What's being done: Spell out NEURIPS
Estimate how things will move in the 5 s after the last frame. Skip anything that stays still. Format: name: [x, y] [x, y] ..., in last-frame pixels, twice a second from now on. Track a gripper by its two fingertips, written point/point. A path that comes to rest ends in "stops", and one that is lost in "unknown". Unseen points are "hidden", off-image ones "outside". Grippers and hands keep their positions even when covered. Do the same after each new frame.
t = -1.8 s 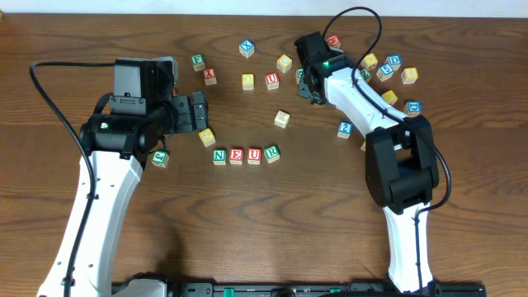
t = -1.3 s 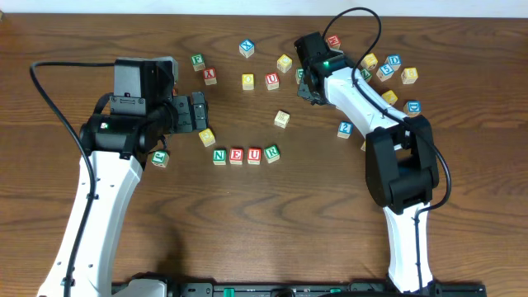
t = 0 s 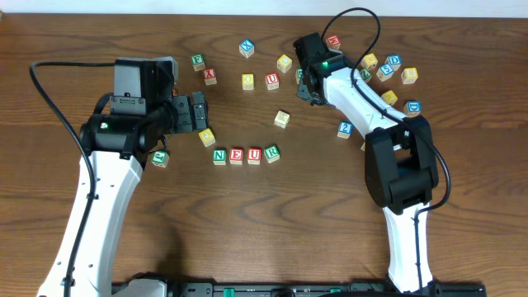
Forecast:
robot's right gripper: [314, 91]/[325, 94] [314, 91]/[325, 94] [314, 91]/[325, 94] [315, 91]/[326, 94] [315, 91]/[326, 94] [315, 94]/[326, 96] [317, 94]/[324, 95] [317, 94]/[324, 95] [320, 95]/[327, 96] [316, 100]/[324, 100] [279, 116]/[287, 115]

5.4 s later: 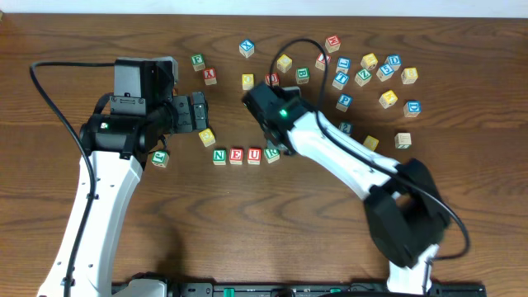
robot's right gripper: [290, 135]/[298, 134] [294, 146]/[302, 146] [291, 151]/[300, 150] [289, 152]/[298, 152] [294, 145]/[304, 145] [293, 148]/[303, 148] [291, 147]/[300, 147] [290, 148]/[299, 148] [288, 149]/[297, 149] [288, 150]/[297, 149] [285, 153]/[293, 152]

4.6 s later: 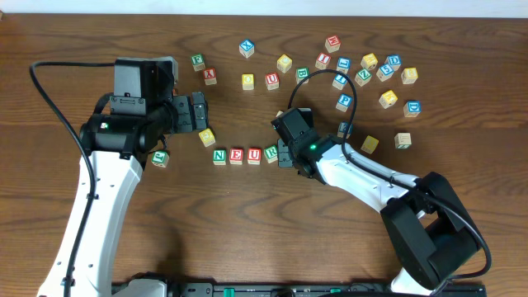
robot's right gripper: [288, 150]/[297, 150] [285, 152]/[293, 152] [285, 152]/[293, 152] [283, 152]/[295, 152] [283, 152]/[294, 151] [283, 152]/[294, 151] [282, 151]/[294, 150] [282, 150]/[295, 149] [278, 142]/[291, 141] [287, 139]/[300, 137] [302, 141]/[314, 141]

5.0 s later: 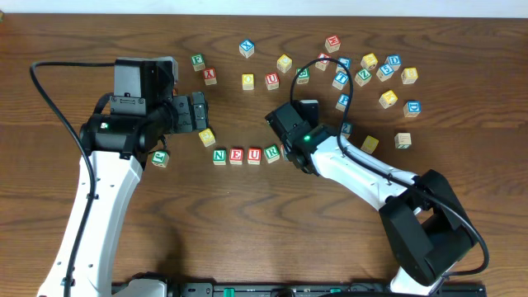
red I block: [287, 152] [287, 152] [287, 152] hidden hidden hidden hidden [275, 153] stops
robot's right gripper: [302, 141]/[314, 141] [303, 144]/[314, 144] [301, 146]/[312, 146] [298, 148]/[308, 148] [294, 147]/[305, 147] [289, 146]/[300, 146] [284, 150]/[294, 149] [287, 148]/[298, 147] [295, 136]/[308, 135] [290, 99]/[310, 99] [326, 80]/[351, 85]

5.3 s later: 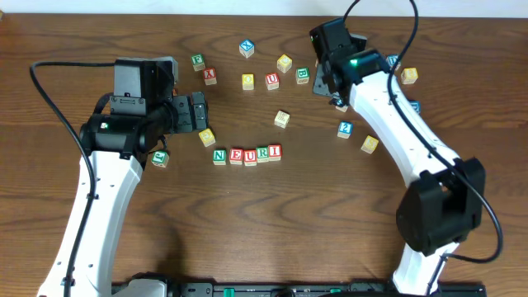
robot's right gripper: [325, 82]/[351, 88] [322, 86]/[350, 93] [337, 81]/[365, 91] [335, 88]/[361, 97] [337, 87]/[363, 96] [335, 92]/[360, 101] [335, 98]/[358, 106] [339, 99]/[353, 104] [342, 100]/[350, 103] [342, 101]/[350, 103] [334, 96]/[343, 97]

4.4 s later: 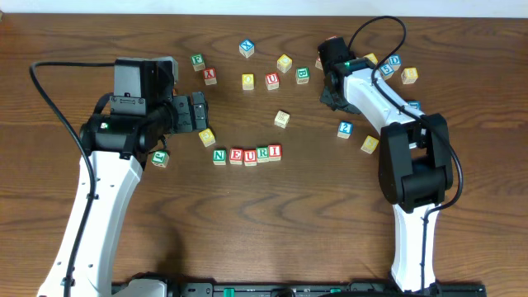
robot's right gripper: [342, 100]/[350, 103] [336, 100]/[345, 102] [332, 81]/[343, 83] [332, 84]/[342, 85] [337, 88]/[339, 88] [337, 92]/[337, 92] [336, 95]/[336, 95] [331, 97]/[331, 97] [328, 99]/[328, 99] stops

